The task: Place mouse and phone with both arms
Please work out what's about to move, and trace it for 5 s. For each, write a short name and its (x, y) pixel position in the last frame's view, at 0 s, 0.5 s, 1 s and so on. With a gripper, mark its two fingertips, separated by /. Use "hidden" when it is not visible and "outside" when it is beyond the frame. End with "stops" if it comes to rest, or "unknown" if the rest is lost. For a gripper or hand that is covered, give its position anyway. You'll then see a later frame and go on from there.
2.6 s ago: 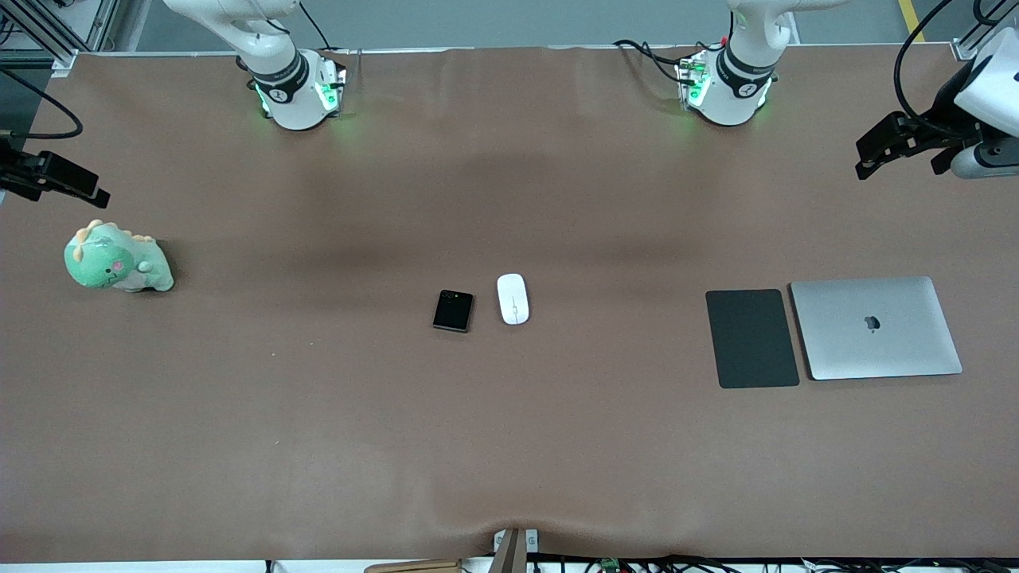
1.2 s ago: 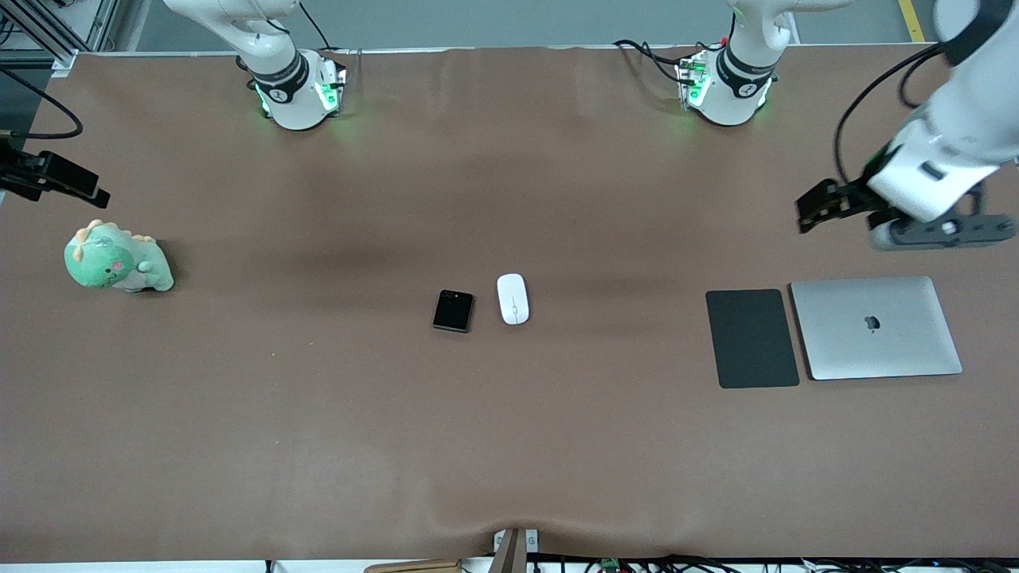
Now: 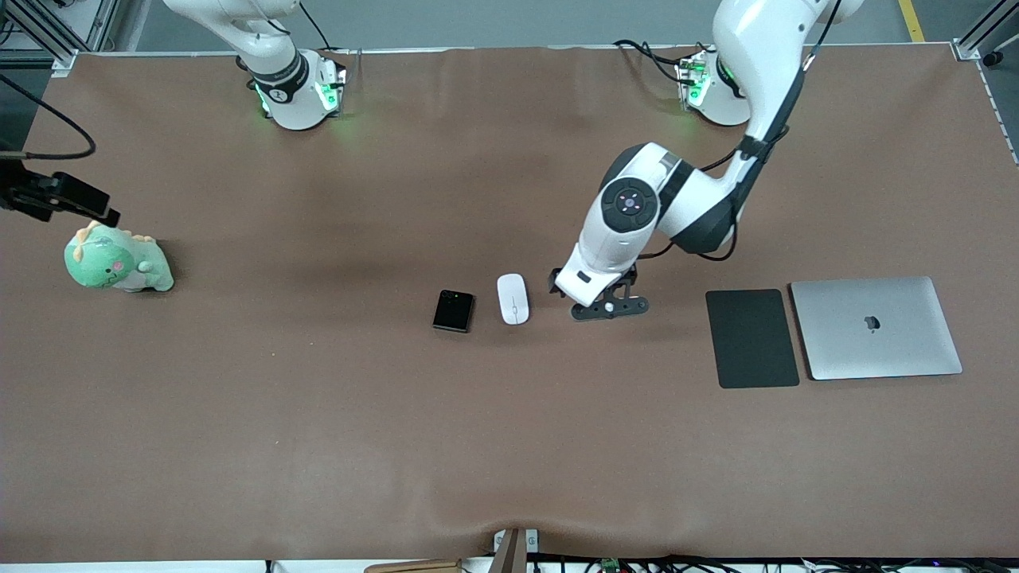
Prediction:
white computer mouse: (513, 298) (513, 298) (513, 298) hidden hidden (522, 317) hidden (735, 341) (779, 344) (758, 350) (753, 348)
robot's left gripper: (562, 293)/(607, 288) (517, 296)/(556, 285) (502, 306)/(537, 293) (496, 303)/(529, 293) (499, 303)/(525, 296) (517, 325)/(543, 318) (610, 344)/(639, 340) (727, 341)/(756, 341) (765, 344)/(793, 344) (745, 351)/(772, 351) (737, 347)/(770, 347)
robot's right gripper: (56, 217)/(117, 222) (105, 236)/(167, 236) (138, 251)/(198, 248) (183, 276)/(239, 272) (179, 296)/(233, 294) (268, 319)/(318, 322) (314, 345)/(361, 349) (410, 326)/(453, 330) (427, 315)/(470, 318) stops

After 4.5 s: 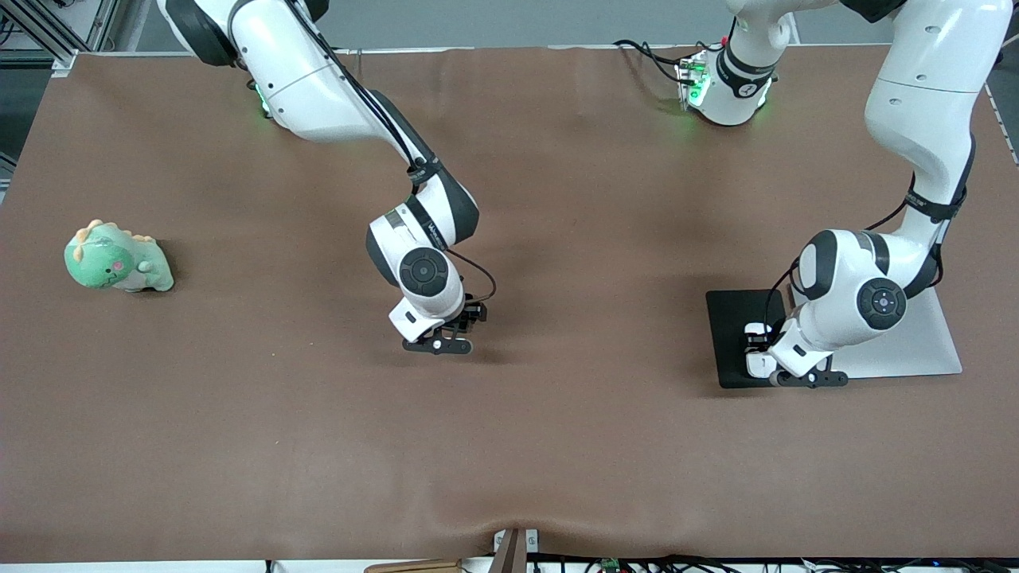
small black phone: (454, 310) (454, 310) (454, 310) (426, 326) (288, 322) (193, 292) (161, 287) (171, 292) (182, 298) (192, 303) (196, 306)
robot's left gripper: (747, 351)/(773, 350) (738, 348)/(769, 347) (758, 353)/(803, 352) (842, 321)/(900, 317) (890, 260)/(959, 254) (882, 247)/(951, 241) stops
robot's right gripper: (430, 315)/(471, 318) (432, 316)/(473, 319) (435, 320)/(469, 322) (403, 332)/(439, 337) (265, 331)/(301, 334) (150, 292)/(183, 296) (143, 294)/(176, 298) (156, 302)/(190, 304) (168, 312)/(207, 313) (138, 316)/(185, 315) (93, 288)/(151, 288)

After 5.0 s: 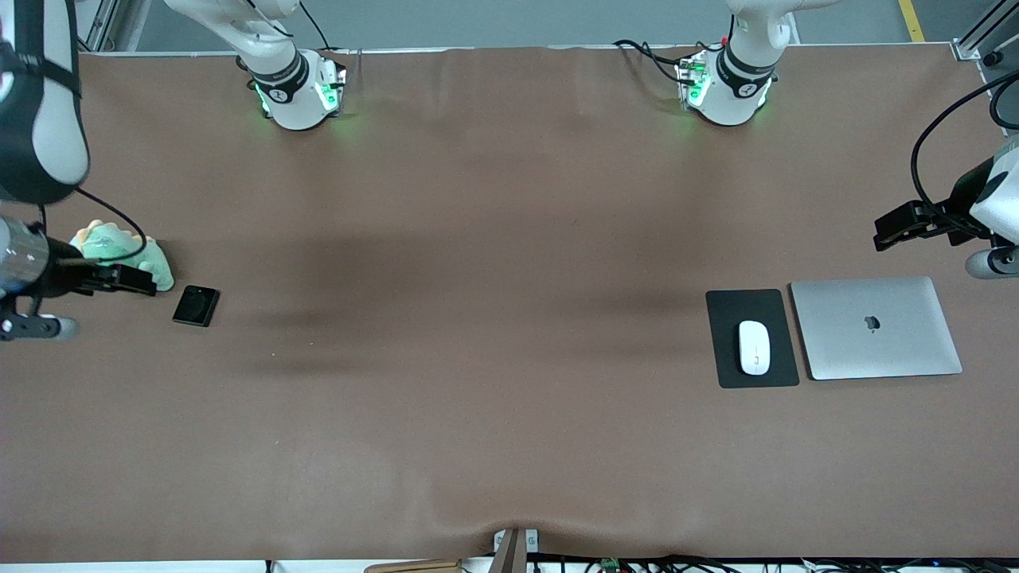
robot's left gripper: (880, 245)/(948, 240) (879, 245)/(947, 240) (871, 245)/(939, 240) (843, 228)/(907, 216) (847, 224)/(911, 211) (852, 210)/(918, 197) (849, 198)/(915, 185) (850, 198)/(918, 186) (849, 201)/(918, 195) (858, 200)/(927, 193) (861, 200)/(930, 193)
robot's right gripper: (95, 290)/(152, 291) (76, 229)/(138, 235) (77, 197)/(138, 202) (79, 192)/(140, 195) (78, 189)/(140, 192) (73, 187)/(136, 189) (69, 184)/(133, 187) (69, 179)/(133, 182) (62, 178)/(128, 182) stops

